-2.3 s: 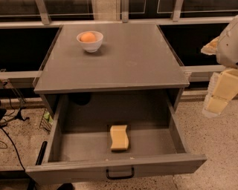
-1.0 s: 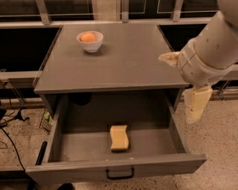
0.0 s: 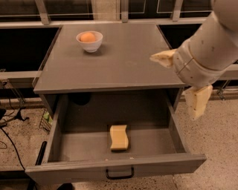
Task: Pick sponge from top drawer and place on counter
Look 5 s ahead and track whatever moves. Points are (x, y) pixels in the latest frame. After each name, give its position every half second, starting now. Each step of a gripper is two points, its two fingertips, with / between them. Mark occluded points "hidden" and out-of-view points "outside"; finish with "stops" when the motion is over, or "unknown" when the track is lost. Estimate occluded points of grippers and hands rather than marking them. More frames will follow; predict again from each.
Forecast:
robot gripper: (150, 58)/(194, 119) (136, 68)/(191, 116) (121, 77)/(188, 112) (119, 78)/(186, 111) (116, 81)/(180, 111) (108, 96)/(167, 113) (103, 111)/(156, 122) (100, 121)/(149, 129) (99, 123)/(146, 129) (97, 127)/(142, 129) (97, 131)/(141, 132)

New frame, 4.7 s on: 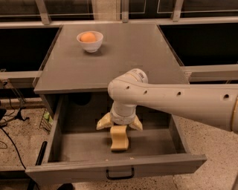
yellow sponge: (119, 138) (119, 138) (119, 138) (119, 138) (119, 138) (121, 138) (125, 140) (125, 140) (126, 136) (130, 128) (131, 119)
robot gripper: (97, 129)/(142, 130) (97, 132)/(141, 133) (98, 135)/(140, 135) (100, 136)/(140, 136) (102, 138)/(139, 137) (106, 138)/(138, 136) (114, 136)/(134, 135) (115, 136)/(135, 135) (116, 131)/(136, 132) (120, 122)/(141, 123) (121, 113)/(143, 115)

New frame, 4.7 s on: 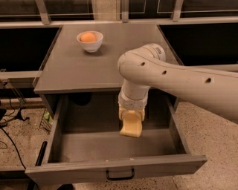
yellow sponge: (132, 125) (131, 116) (131, 106) (133, 89) (134, 78) (132, 76) (131, 78) (132, 77) (133, 75) (133, 73) (133, 73)
robot gripper: (121, 119)/(143, 120) (121, 111)/(143, 112) (121, 102)/(143, 105) (123, 85)/(146, 88) (125, 73)/(148, 78) (125, 70)/(146, 76) (124, 72)/(143, 80) (125, 71)/(144, 79) (126, 69)/(146, 76) stops

